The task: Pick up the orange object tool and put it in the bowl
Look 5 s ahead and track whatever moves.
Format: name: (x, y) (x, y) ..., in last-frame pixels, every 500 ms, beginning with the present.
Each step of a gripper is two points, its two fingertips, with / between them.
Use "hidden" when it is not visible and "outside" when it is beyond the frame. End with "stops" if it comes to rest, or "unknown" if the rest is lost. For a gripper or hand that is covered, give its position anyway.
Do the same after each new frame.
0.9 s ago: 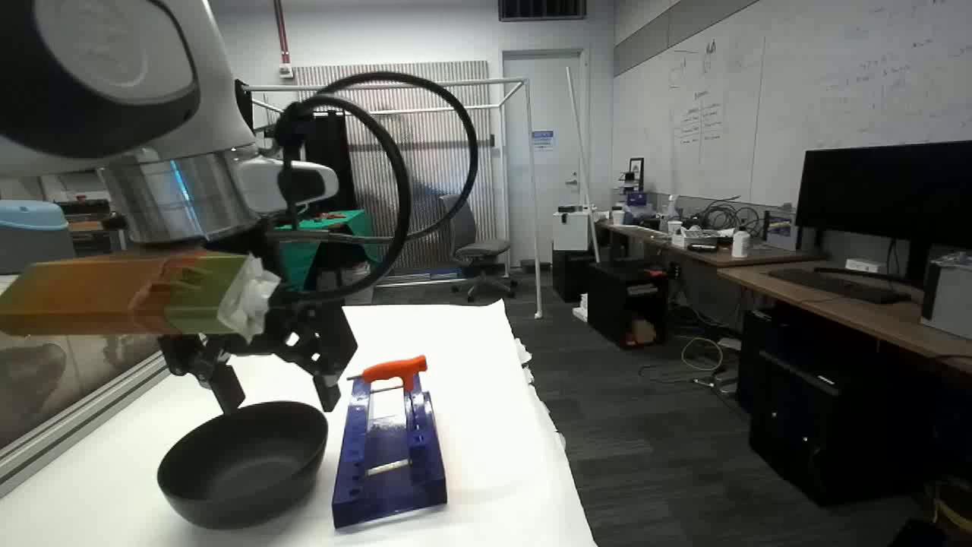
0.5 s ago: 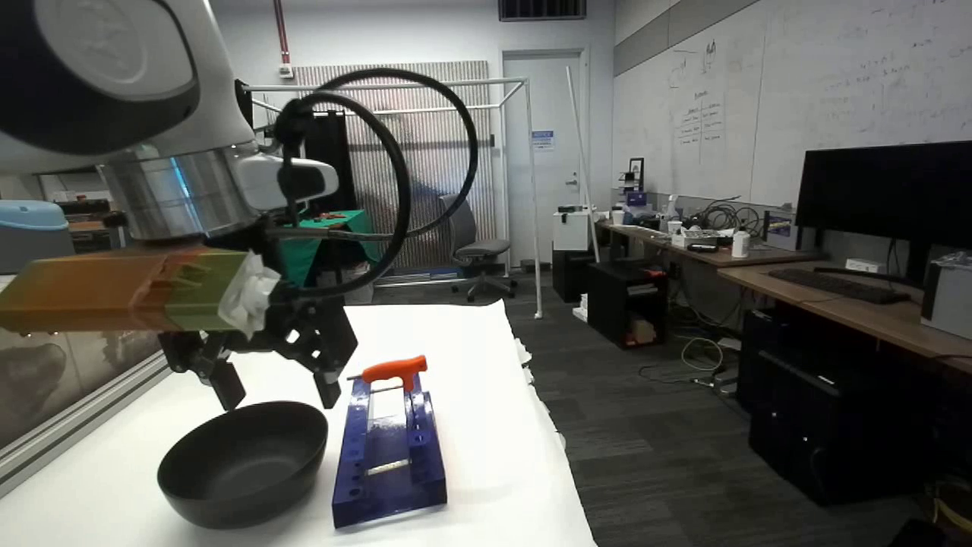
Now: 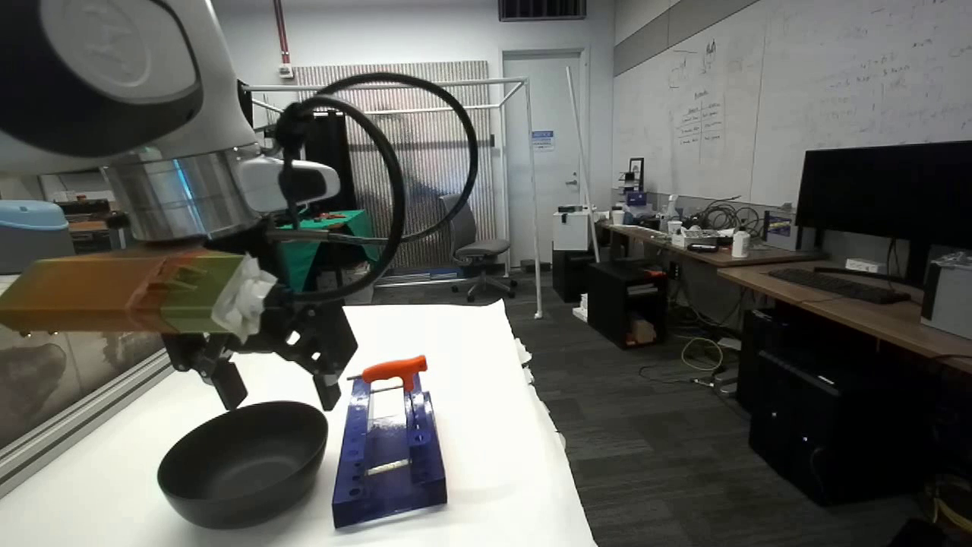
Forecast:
orange T-handle hex key: (398, 384) (398, 384) (397, 385) (397, 386) (381, 358) (353, 306) (325, 275) (301, 359) (277, 443) (272, 463) (282, 471)
gripper: (327, 403)/(239, 404) (365, 330)/(306, 318) (403, 342)/(367, 325) (419, 382)/(394, 364) (410, 388)/(403, 382) (399, 333)/(392, 329) (339, 270)/(332, 264) (323, 384)/(315, 372) (293, 452)/(283, 439) (278, 472)/(247, 438) (326, 413)/(270, 379)

